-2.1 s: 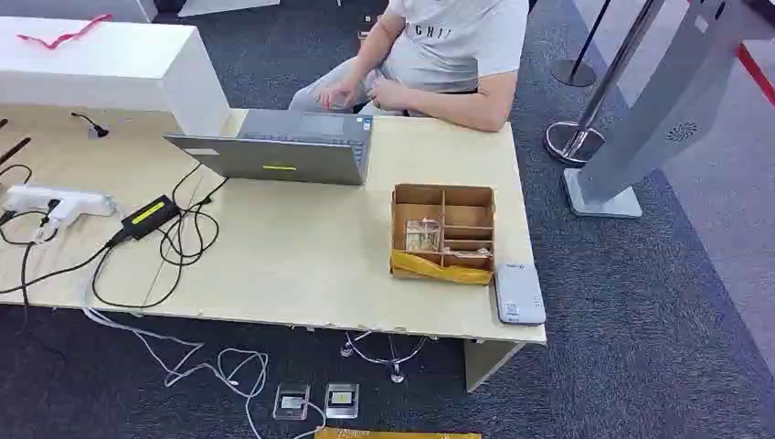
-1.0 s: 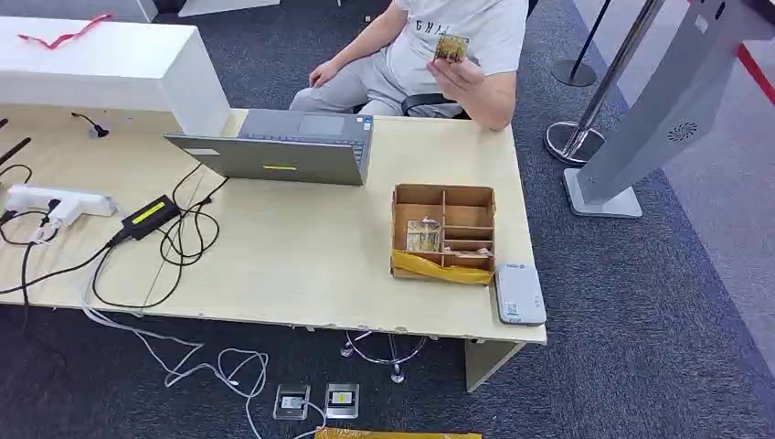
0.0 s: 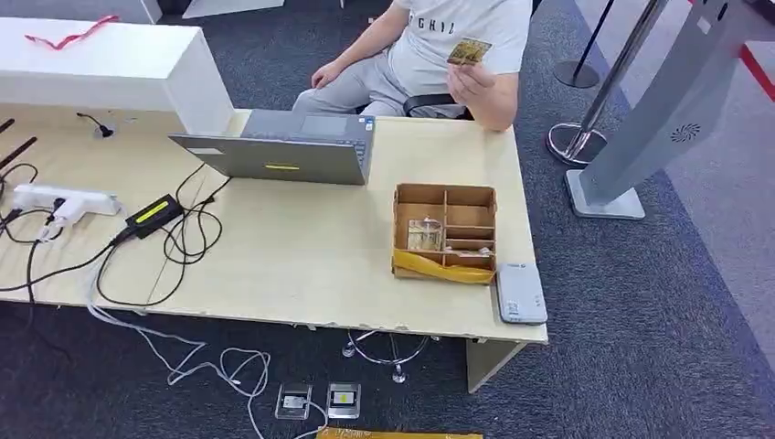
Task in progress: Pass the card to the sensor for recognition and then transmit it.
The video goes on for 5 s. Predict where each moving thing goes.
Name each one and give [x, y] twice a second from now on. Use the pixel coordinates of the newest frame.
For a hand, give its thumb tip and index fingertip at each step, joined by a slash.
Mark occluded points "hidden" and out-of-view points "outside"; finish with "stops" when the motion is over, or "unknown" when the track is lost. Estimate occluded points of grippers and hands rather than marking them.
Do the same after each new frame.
yellow card: [469, 52] [485, 64] [502, 76] [522, 153] [518, 223] [504, 221] [523, 239] [538, 261] [533, 281] [525, 299] [526, 269]
human hand on the right: [457, 62]/[464, 67] [471, 70]/[478, 74] [485, 78]/[492, 82] [511, 137]/[536, 149] [518, 206]/[533, 211] [511, 204]/[524, 211] [493, 98]/[496, 110] [447, 17]/[442, 18] outside outside outside
robot hand: outside outside [584, 204]/[604, 142] [513, 240]/[530, 166] [509, 245]/[517, 172] [503, 226]/[517, 166] [518, 233]/[530, 178] [531, 252]/[545, 201] [528, 272]/[542, 223] [521, 290]/[533, 243] [521, 261]/[538, 210]

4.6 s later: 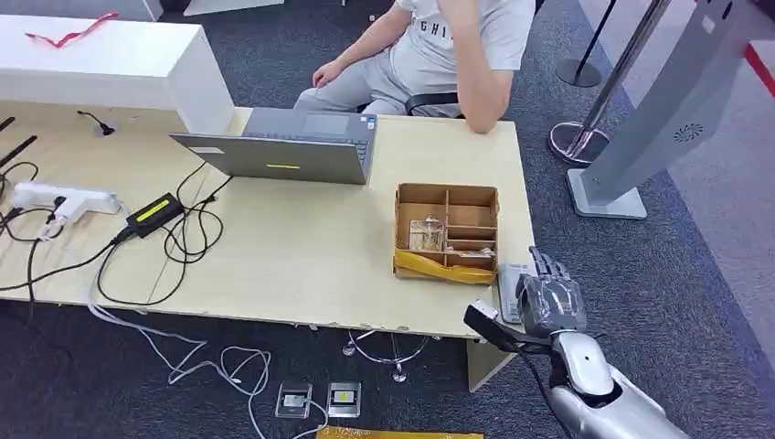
yellow card: [523, 303] [527, 260] [531, 217] [520, 190] [492, 206] [465, 142] [432, 80] [401, 99] [409, 125] stops
human hand on the right: outside outside outside [473, 107]/[497, 128] [465, 167]/[484, 196] [457, 124]/[463, 144] [440, 72]/[434, 79] [401, 85]/[394, 83] [408, 117]/[401, 125] [406, 119]/[401, 130] [405, 121]/[402, 135]
robot hand: [519, 293]/[532, 247] [522, 253]/[539, 201] [524, 213]/[547, 155] [513, 184]/[539, 121] [490, 198]/[510, 138] [482, 223]/[502, 158] [482, 247]/[503, 176] [498, 262]/[520, 191] [486, 286]/[501, 217] [468, 286]/[481, 218] [450, 285]/[461, 218]

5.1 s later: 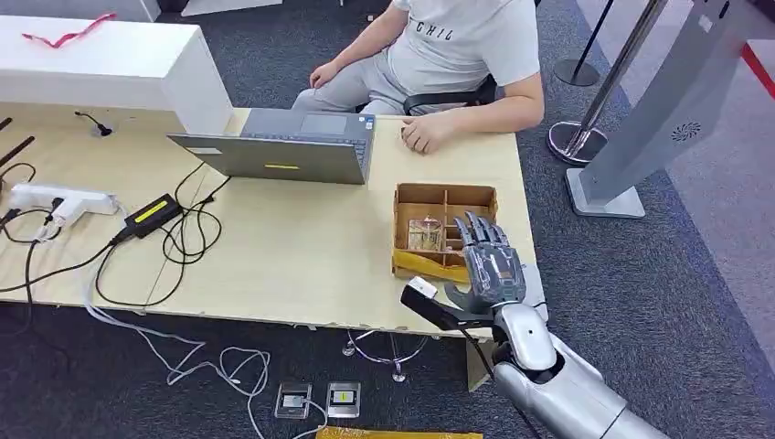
pale card in clear wrapper: [467, 253] [467, 253] [467, 253] [467, 253] [467, 253] [467, 253] [467, 254] [467, 254] [467, 255] [461, 240] [445, 209]
robot hand: [447, 285]/[457, 218] [441, 282]/[450, 217] [448, 265]/[459, 218] [455, 257]/[467, 219] [452, 275]/[464, 221] [447, 282]/[462, 219] [450, 274]/[468, 217] [457, 263]/[474, 216] [462, 257]/[478, 216] [456, 238]/[470, 193] [441, 203]/[459, 151]

